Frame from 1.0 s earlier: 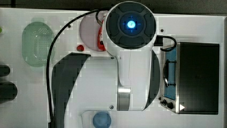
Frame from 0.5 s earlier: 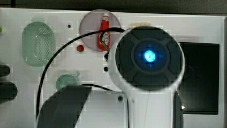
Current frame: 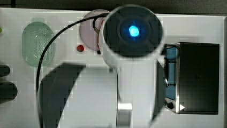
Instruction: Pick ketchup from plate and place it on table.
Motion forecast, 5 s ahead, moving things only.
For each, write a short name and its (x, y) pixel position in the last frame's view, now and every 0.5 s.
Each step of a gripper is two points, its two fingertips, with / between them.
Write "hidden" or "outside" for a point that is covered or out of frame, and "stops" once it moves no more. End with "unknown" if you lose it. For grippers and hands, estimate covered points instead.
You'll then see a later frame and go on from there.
red ketchup bottle: (104, 33) (104, 33) (104, 33) (104, 33) (102, 33) (100, 30) (101, 25) (100, 18) (105, 17) (115, 33) (121, 55)
gripper: (128, 67)/(109, 50) (121, 57)/(104, 47) (119, 44)/(102, 40) (116, 40)/(100, 38) (114, 44)/(100, 42) (113, 42)/(100, 41) (112, 40)/(101, 39) (113, 34)/(101, 32) (117, 33)/(103, 30) (128, 61)/(114, 56) (129, 73)/(118, 68)

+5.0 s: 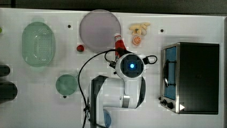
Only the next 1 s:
red ketchup bottle: (121, 55) (120, 59) (119, 63)
gripper: (129, 72)/(118, 68) (127, 83)/(114, 77) (130, 70)/(115, 62)

